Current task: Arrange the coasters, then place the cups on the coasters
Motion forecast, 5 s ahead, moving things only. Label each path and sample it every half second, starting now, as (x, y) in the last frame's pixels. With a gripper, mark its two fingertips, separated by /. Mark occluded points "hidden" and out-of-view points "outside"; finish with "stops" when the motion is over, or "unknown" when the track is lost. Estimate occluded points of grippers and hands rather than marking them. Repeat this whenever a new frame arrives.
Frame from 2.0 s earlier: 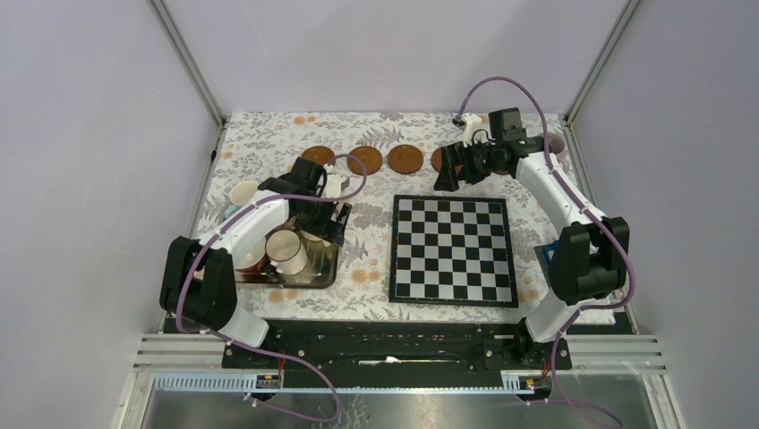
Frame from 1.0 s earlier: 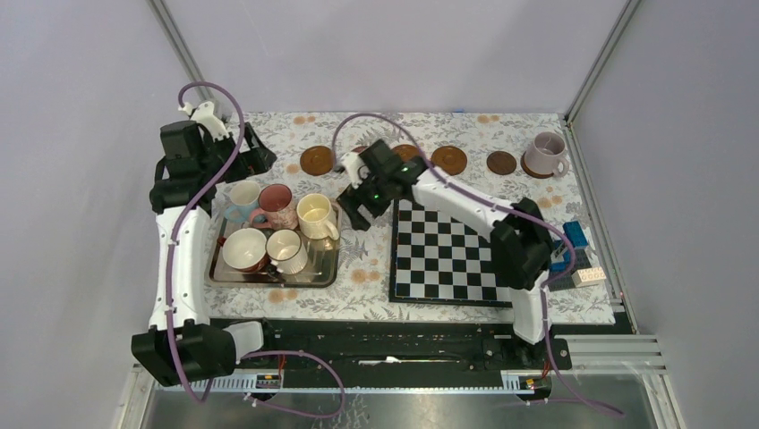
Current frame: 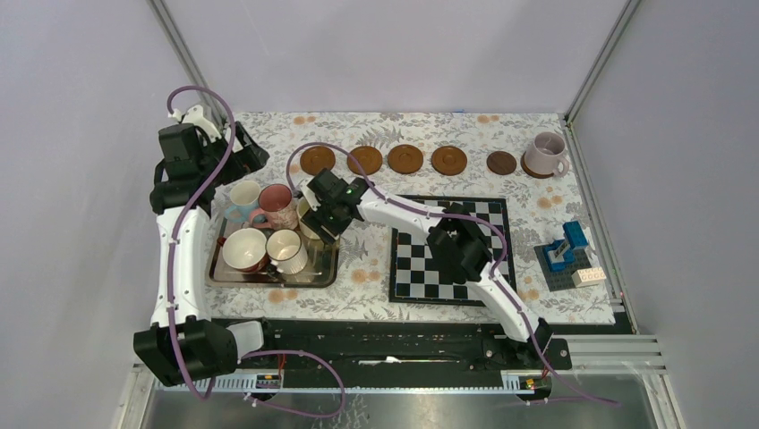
yellow mug: (317, 217) (315, 218) (317, 223) (366, 172) (419, 145) (445, 144) stops
robot's right gripper: (325, 242)/(339, 225) (329, 235)/(335, 227) (336, 236)/(339, 231) (365, 199)/(370, 195) (440, 159)/(446, 157) (452, 167)/(457, 166) (454, 166)/(460, 165) (457, 168)/(462, 166) (457, 168)/(462, 166) (457, 168)/(462, 166) (450, 167)/(468, 160)

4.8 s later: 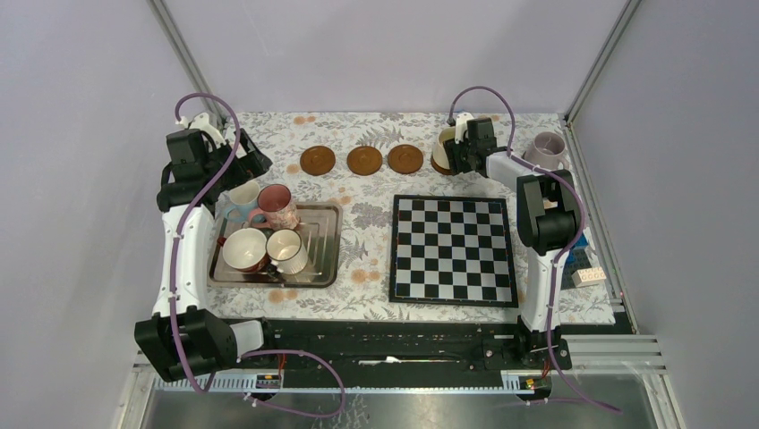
pink patterned mug: (275, 207) (275, 207) (275, 207) (275, 207) (275, 207) (275, 207) (276, 207) (281, 208) (292, 210) (303, 211) (310, 210)
robot's left gripper: (239, 175)/(269, 160) (239, 175)/(270, 161) (239, 175)/(270, 161) (238, 180)/(271, 170) (230, 200)/(265, 207) (240, 211)/(263, 219) (245, 212)/(262, 219) (259, 217)/(268, 222) (276, 223)/(284, 227) (295, 226)/(307, 231) (307, 232)/(321, 239)
robot's right gripper: (451, 167)/(467, 161) (453, 167)/(472, 158) (463, 170)/(481, 161) (458, 162)/(484, 148) (449, 142)/(475, 128) (443, 167)/(464, 155) stops

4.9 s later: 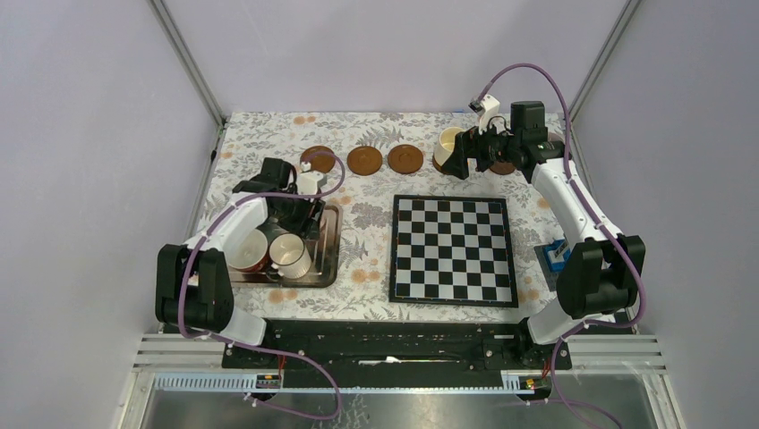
pink patterned mug: (310, 210) (310, 210) (310, 210) (310, 210) (310, 210) (310, 210) (310, 211) (310, 211) (333, 188) (362, 157) (388, 141)
robot's left gripper: (305, 230)/(320, 238) (305, 230)/(321, 238) (284, 193)/(309, 199) (251, 181)/(282, 175) (246, 179)/(278, 170) stops
robot's right gripper: (442, 168)/(463, 154) (440, 173)/(461, 159) (393, 206)/(413, 188) (327, 237)/(346, 214) (320, 234)/(334, 219) (329, 236)/(336, 227) (325, 231)/(335, 220) (328, 226)/(332, 222) (338, 224)/(342, 220) (364, 181)/(369, 178) (404, 160)/(409, 157)

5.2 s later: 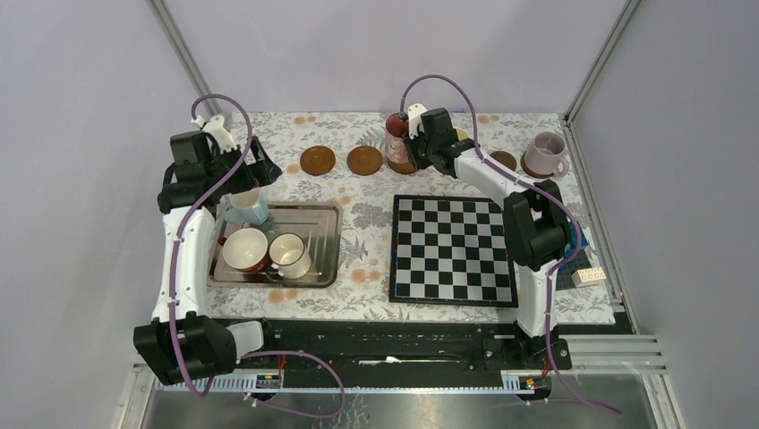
light blue mug: (248, 206) (248, 206) (248, 206) (248, 206) (248, 206) (248, 206) (248, 206) (248, 206) (248, 206) (250, 205) (268, 202)
robot's left gripper: (248, 178)/(279, 170) (248, 179)/(280, 170) (249, 180)/(280, 171) (249, 180)/(280, 171) (249, 180)/(280, 171) (249, 180)/(280, 172) (239, 181)/(274, 179) (210, 204)/(245, 208) (219, 214)/(246, 222) (232, 215)/(246, 218) (248, 215)/(252, 216)
robot's right gripper: (410, 160)/(415, 157) (414, 166)/(419, 163) (414, 163)/(418, 160) (415, 162)/(419, 159) (415, 164)/(421, 160) (408, 163)/(427, 152) (408, 157)/(433, 140) (410, 161)/(434, 142) (408, 172)/(431, 153) stops

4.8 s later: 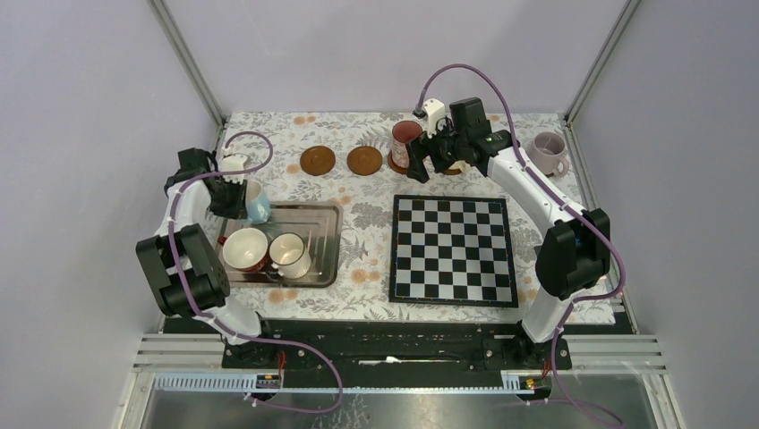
light blue mug: (253, 203) (286, 200) (313, 203) (317, 211) stops
robot's left gripper: (242, 215)/(247, 216) (273, 214)/(277, 215) (302, 213)/(306, 214) (307, 222)/(312, 223) (308, 222)/(318, 224) (307, 229)/(323, 233) (318, 234)/(334, 239) (299, 204)/(330, 210) (230, 180)/(263, 166) (224, 180)/(255, 163) (222, 180)/(253, 163)
robot's right gripper: (408, 174)/(431, 156) (408, 174)/(431, 156) (409, 176)/(431, 158) (409, 177)/(432, 159) (410, 178)/(432, 160) (410, 178)/(432, 160) (409, 179)/(431, 163) (393, 190)/(414, 173) (335, 233)/(358, 212) (312, 230)/(336, 212) (321, 231)/(339, 218)

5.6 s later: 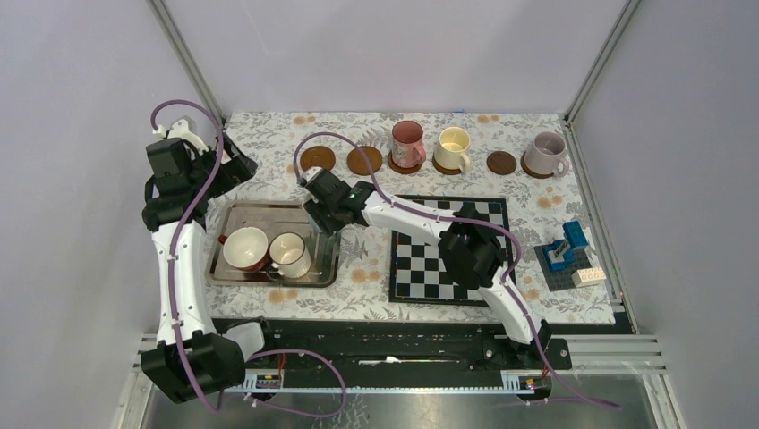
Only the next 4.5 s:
light blue mug: (320, 214) (317, 212) (322, 213) (362, 155) (484, 109) (512, 132) (510, 138) (507, 143) (504, 145) (502, 148)
robot's right gripper: (326, 229)/(338, 219) (329, 225)/(333, 221) (336, 227)/(340, 223) (374, 171)/(379, 168) (492, 131)/(497, 129) (517, 148)/(522, 147) (514, 155)/(519, 154) (513, 158)/(518, 157) (510, 162)/(515, 161) (507, 161)/(511, 160)

